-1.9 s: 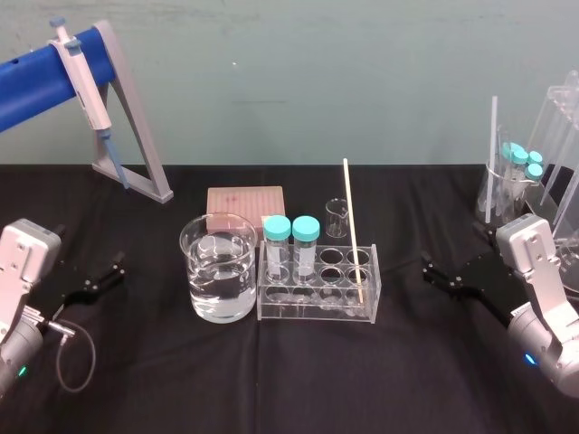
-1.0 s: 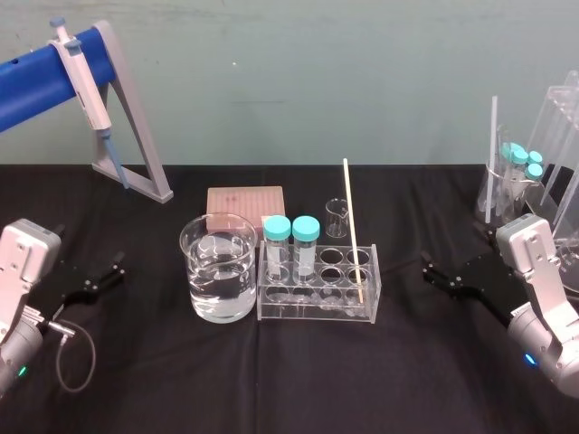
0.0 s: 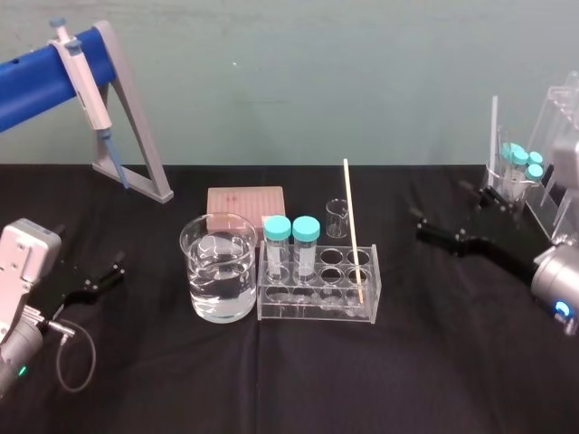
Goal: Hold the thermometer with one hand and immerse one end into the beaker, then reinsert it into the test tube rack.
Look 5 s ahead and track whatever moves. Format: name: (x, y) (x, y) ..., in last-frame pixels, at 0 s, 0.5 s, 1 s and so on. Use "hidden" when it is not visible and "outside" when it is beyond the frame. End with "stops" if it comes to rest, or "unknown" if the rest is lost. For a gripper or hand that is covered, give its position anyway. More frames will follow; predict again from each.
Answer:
thin wooden-colored thermometer stick: (353, 232) (353, 232) (353, 232) (353, 232) (353, 232) (353, 232) (353, 232) (353, 231) (356, 228) (362, 203) (372, 137)
robot's right gripper: (445, 204) (413, 194) (389, 205) (363, 204) (354, 200) (350, 199) (352, 200) (357, 199) (361, 194) (368, 172) (380, 121)

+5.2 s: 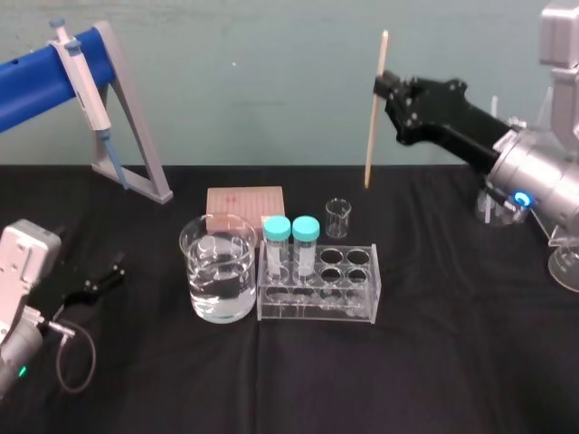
thin wooden-colored thermometer stick: (375, 111) (310, 106) (256, 115) (219, 146) (204, 180) (207, 192) (212, 205) (215, 213) stops
robot's right gripper: (388, 88) (337, 63) (264, 85) (227, 115) (210, 148) (212, 160) (216, 175) (219, 183) stops

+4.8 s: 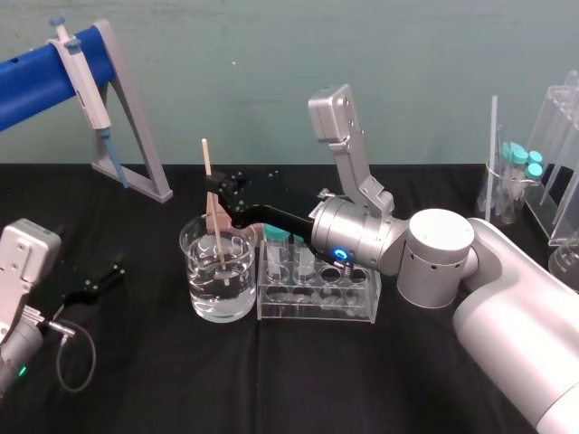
thin wooden-colored thermometer stick: (215, 213) (215, 213) (215, 213) (215, 213) (215, 213) (215, 213) (215, 213) (215, 213) (215, 213) (215, 213) (218, 201)

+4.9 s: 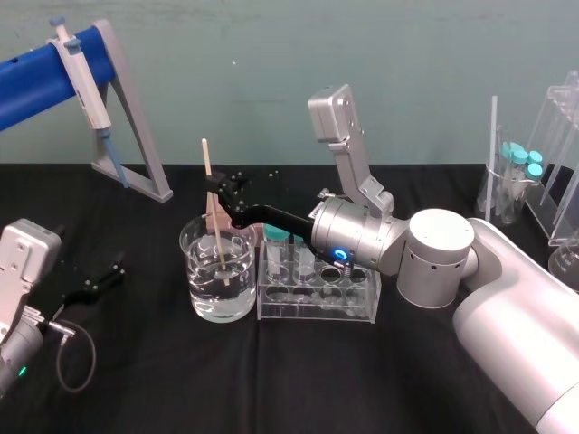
thin wooden-colored thermometer stick: (215, 213) (228, 150) (263, 84) (385, 33) (404, 108) (384, 150) (372, 179) (371, 186) (368, 192) (364, 198) (363, 214)
robot's right gripper: (218, 182) (228, 145) (281, 31) outside (422, 82) (402, 132) (384, 151) (385, 159) (382, 169) (378, 174) (375, 188)

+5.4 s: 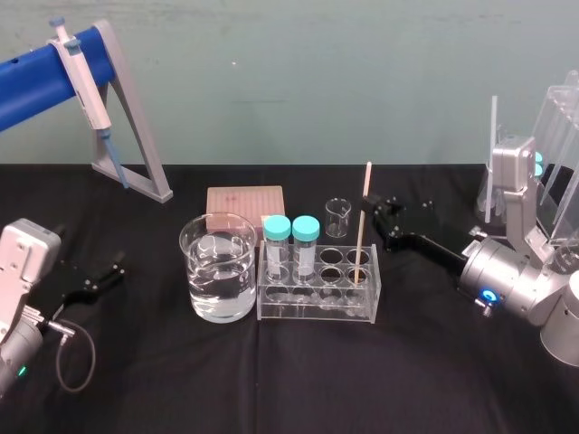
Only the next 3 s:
robot's right gripper: (374, 203) (377, 211) (376, 207) (407, 174) (446, 193) (427, 215) (427, 214)

